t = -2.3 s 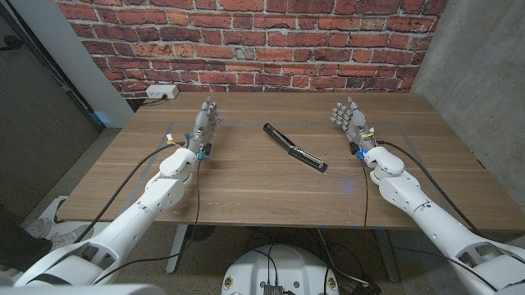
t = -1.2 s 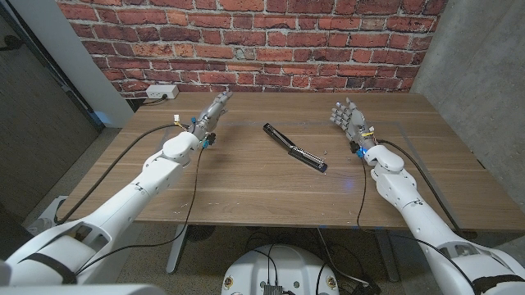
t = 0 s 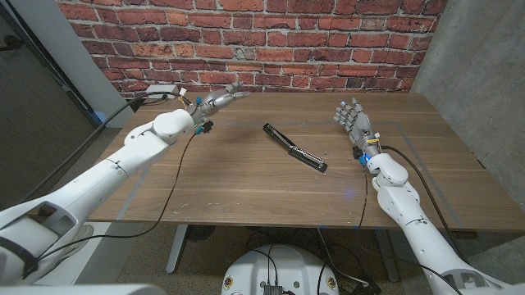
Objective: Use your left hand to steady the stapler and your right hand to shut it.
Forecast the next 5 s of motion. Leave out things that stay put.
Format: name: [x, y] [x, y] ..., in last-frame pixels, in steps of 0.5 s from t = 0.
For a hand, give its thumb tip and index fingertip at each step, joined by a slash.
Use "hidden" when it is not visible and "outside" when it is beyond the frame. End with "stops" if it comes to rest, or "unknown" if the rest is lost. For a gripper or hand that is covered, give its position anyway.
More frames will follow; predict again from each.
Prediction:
left hand: [249, 93]/[240, 83] [255, 95]/[250, 83] [261, 97]/[259, 84] [266, 99]/[267, 85] [269, 102]/[274, 88] [269, 107]/[276, 93] [270, 113]/[277, 98] [269, 119]/[278, 103] [268, 125]/[279, 110] [266, 129]/[277, 117] [266, 134]/[276, 123]
right hand: [354, 98]/[342, 102] [355, 99]/[344, 103] [357, 100]/[345, 104] [358, 101]/[346, 104] [358, 102]/[346, 105] stops

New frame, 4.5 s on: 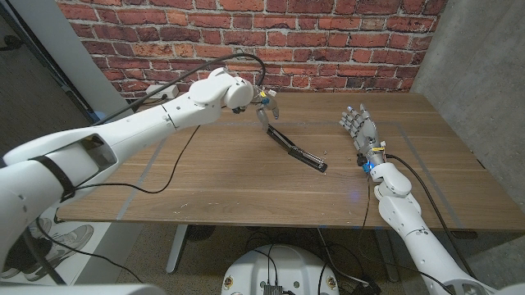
black stapler: [296, 149] [296, 149] [296, 149] [297, 149] [297, 149] [297, 150] [298, 147] [298, 145] [297, 144] [300, 133] [302, 121]
left hand: [266, 129]/[277, 117] [266, 134]/[276, 123] [266, 136]/[276, 125] [267, 138]/[276, 127] [266, 141]/[274, 130] [265, 144]/[274, 133] [264, 143]/[273, 132] [264, 143]/[272, 131] [265, 143]/[271, 129] [268, 138]/[271, 122] [271, 132]/[271, 117]

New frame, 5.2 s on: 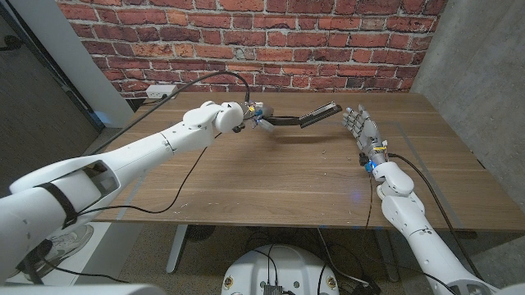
black stapler: [303, 117] [305, 114] [315, 116] [321, 117] [326, 118] [328, 117] [330, 116] stops
left hand: [272, 129]/[271, 115] [276, 127]/[273, 113] [283, 126]/[281, 113] [289, 126]/[287, 114] [294, 127]/[291, 115] [295, 125]/[292, 114] [296, 125]/[294, 113] [296, 126]/[294, 114] [297, 127]/[295, 115] [298, 129]/[296, 117] [299, 131]/[297, 118]
right hand: [360, 106]/[348, 109] [358, 109]/[349, 111] [356, 111]/[347, 113] [356, 111]/[346, 114] [358, 110]/[346, 115] [361, 111]/[349, 116] [363, 111]/[351, 115] [365, 108]/[351, 110] [363, 105]/[349, 101] [363, 104]/[350, 100] [360, 105]/[355, 99]

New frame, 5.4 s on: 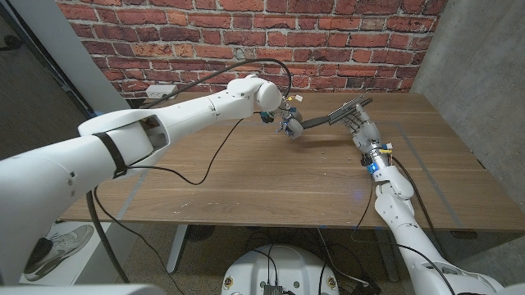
black stapler: [334, 115] [336, 116] [339, 118] [340, 119] [340, 121] [341, 121] [347, 123] [352, 123] [355, 121] [360, 118] [363, 116]
left hand: [300, 132]/[299, 120] [301, 133]/[299, 121] [302, 134]/[300, 121] [302, 135]/[301, 122] [302, 136]/[301, 123] [302, 135]/[302, 122] [300, 129]/[297, 127] [301, 124]/[297, 126] [306, 121]/[301, 119] [307, 121]/[305, 114] [310, 123]/[309, 117]
right hand: [358, 105]/[358, 98] [364, 106]/[363, 99] [369, 107]/[367, 101] [374, 107]/[370, 103] [376, 108]/[370, 105] [378, 109]/[373, 105] [385, 109]/[379, 104] [390, 108]/[384, 104] [395, 107]/[388, 103] [403, 107]/[396, 102] [407, 106]/[399, 101]

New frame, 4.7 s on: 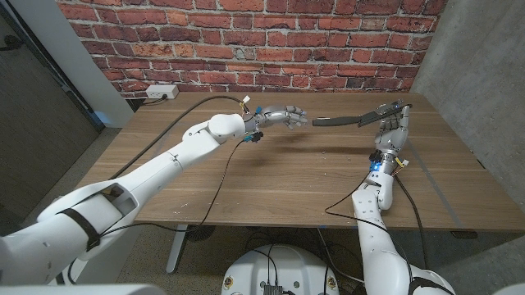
black stapler: [363, 117] [363, 116] [362, 115] [363, 115] [365, 114] [364, 114] [361, 115] [349, 121] [337, 124] [331, 126] [326, 126]
left hand: [307, 121]/[306, 113] [312, 124]/[311, 119] [315, 124]/[315, 118] [319, 124]/[319, 118] [322, 125]/[320, 119] [322, 124]/[320, 119] [320, 126]/[316, 120] [317, 128]/[314, 122] [314, 129]/[311, 122] stops
right hand: [407, 107]/[399, 102] [407, 106]/[399, 101] [406, 105]/[399, 100] [406, 103]/[399, 98] [409, 101]/[401, 96] [409, 101]/[400, 96] [401, 99]/[393, 94] [375, 97]/[367, 95] [347, 99]/[340, 98] [324, 107]/[325, 102] [310, 114]/[316, 107]

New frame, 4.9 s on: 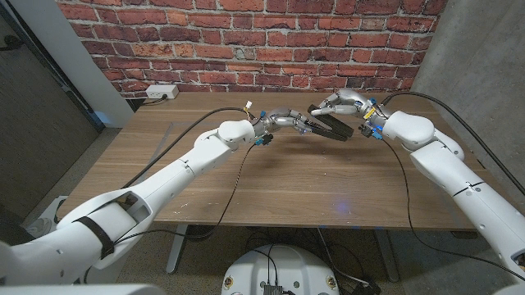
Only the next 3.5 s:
black stapler: [327, 126] [323, 124] [322, 123] [322, 122] [322, 129] [322, 130] [318, 130] [312, 129]
left hand: [311, 130]/[308, 122] [309, 132]/[305, 122] [308, 129]/[304, 121] [306, 127]/[303, 120] [308, 129]/[306, 121] [308, 129]/[305, 122] [304, 129]/[302, 122] [298, 129]/[295, 121]
right hand: [313, 113]/[317, 107] [299, 119]/[308, 110] [296, 118]/[304, 109] [297, 115]/[298, 108] [298, 111]/[295, 103] [301, 102]/[299, 93] [311, 99]/[307, 82] [319, 91]/[318, 70]

